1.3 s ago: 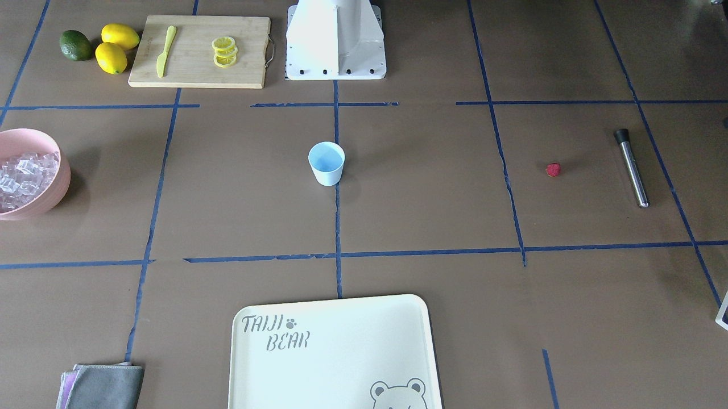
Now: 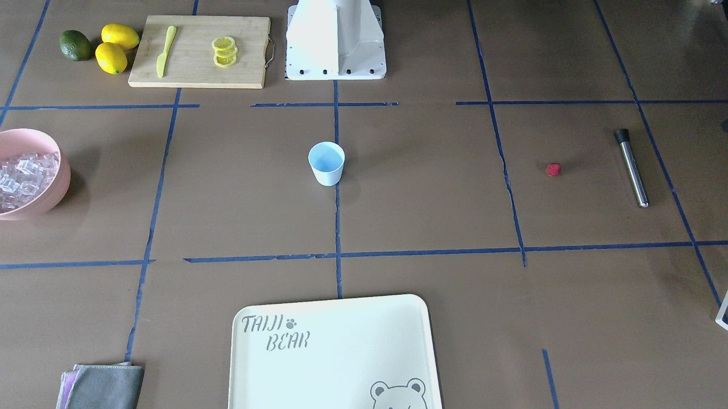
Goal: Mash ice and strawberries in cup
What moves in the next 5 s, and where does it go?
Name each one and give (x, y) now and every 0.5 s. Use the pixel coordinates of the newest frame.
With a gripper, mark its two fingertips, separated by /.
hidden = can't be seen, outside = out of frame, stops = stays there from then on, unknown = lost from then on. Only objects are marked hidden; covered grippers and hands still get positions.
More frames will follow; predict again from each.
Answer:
robot's right gripper: outside outside outside (2, 154)/outside (29, 159)/outside (39, 162)/(6, 159) (41, 165)/(8, 161) (46, 166)/(13, 162) (45, 167)/(13, 163) (36, 168)/(22, 167) (9, 159)/outside

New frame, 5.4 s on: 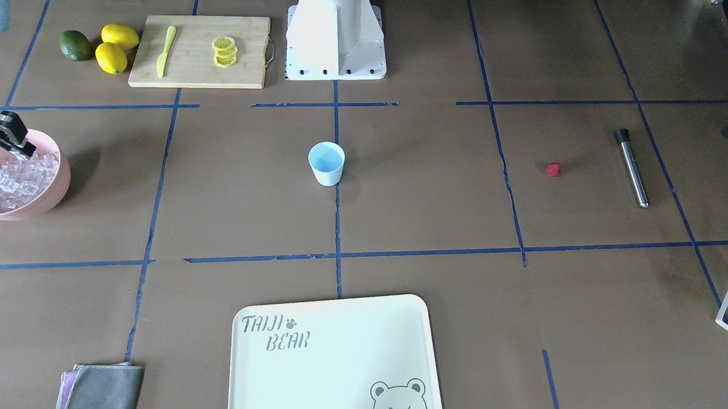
robot's right gripper: (34, 152)/(23, 151) (164, 153)/(153, 152) (300, 159)/(289, 158) (333, 167)/(323, 166) (332, 156)/(322, 155) (332, 154)/(320, 153) (345, 155)/(307, 150) (336, 153)/(294, 148) (273, 145)/(228, 142) (133, 136)/(81, 137) (20, 135)/outside

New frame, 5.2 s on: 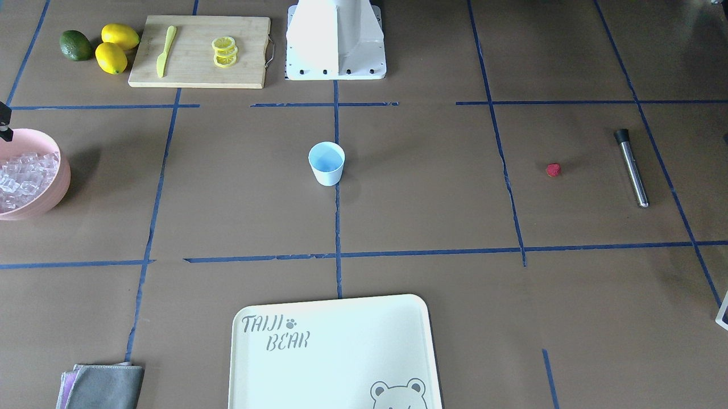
robot's right gripper: (11, 138)/outside outside (7, 173)/outside (12, 170)/outside (17, 171)/outside (16, 174)/outside (9, 176)/outside outside outside (104, 138)/(92, 139) (268, 138)/(257, 138)

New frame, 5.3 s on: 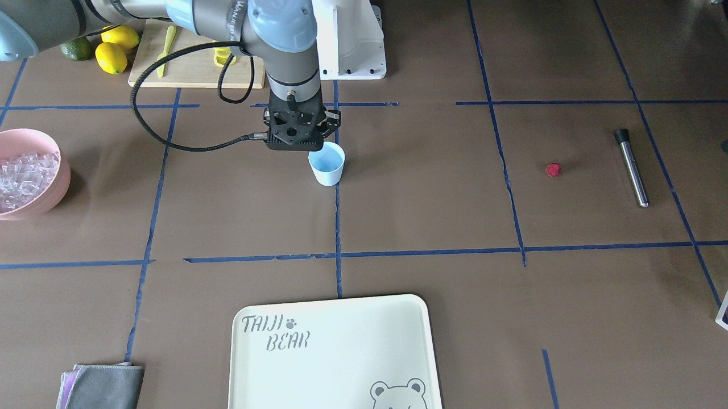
robot's right gripper: (312, 146)/(302, 146) (327, 150)/(317, 149) (334, 160)/(324, 159) (336, 161)/(324, 160) (345, 160)/(314, 159) (333, 154)/(287, 153) (210, 148)/(157, 148) (84, 154)/(26, 158) (37, 170)/outside (25, 180)/outside (25, 179)/outside

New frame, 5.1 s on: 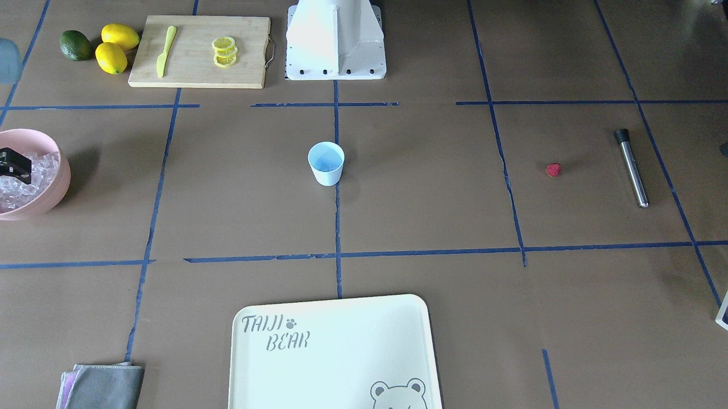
clear ice cube: (16, 185) (16, 185) (16, 185) (16, 185) (16, 185) (18, 176) (20, 164) (73, 154) (222, 147) (315, 144) (322, 149)
robot's left gripper: outside/(722, 153) outside/(722, 153) outside/(723, 154) outside/(723, 154) outside/(722, 155) outside/(723, 155) outside/(723, 156) outside/(717, 156) outside/(699, 162) (726, 168)/(685, 164) (723, 168)/(681, 164)
robot's right gripper: (28, 180)/outside (33, 181)/outside (36, 178)/outside (34, 180)/outside (27, 181)/outside (14, 184)/(3, 185) outside (78, 152)/(64, 153) (235, 148)/(224, 148) (323, 143)/(312, 143) (336, 151)/(326, 151)

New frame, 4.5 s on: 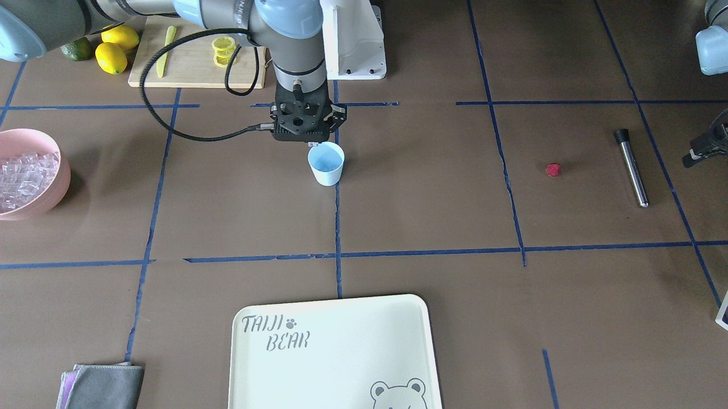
clear ice cube: (314, 143) (322, 148) (329, 154) (328, 161) (326, 168) stops
red strawberry: (553, 169) (553, 169) (553, 169) (553, 169) (553, 169) (553, 169) (553, 169) (553, 169) (553, 169) (547, 162) (541, 154)
robot's left gripper: (727, 168)/(685, 164) (723, 168)/(682, 164) (717, 169)/(675, 165) (710, 169)/(669, 165) (654, 169)/(612, 170) (599, 166)/(562, 169) (580, 167)/(544, 171) (573, 169)/(539, 172) (573, 169)/(538, 172) (567, 170)/(541, 173) (551, 164)/(540, 165)
robot's right gripper: (319, 143)/(309, 143) (336, 151)/(326, 150) (337, 154)/(322, 153) (343, 155)/(313, 153) (329, 164)/(284, 161) (245, 179)/(195, 181) (143, 193)/(86, 199) (99, 197)/(40, 204) (94, 198)/(35, 204) stops

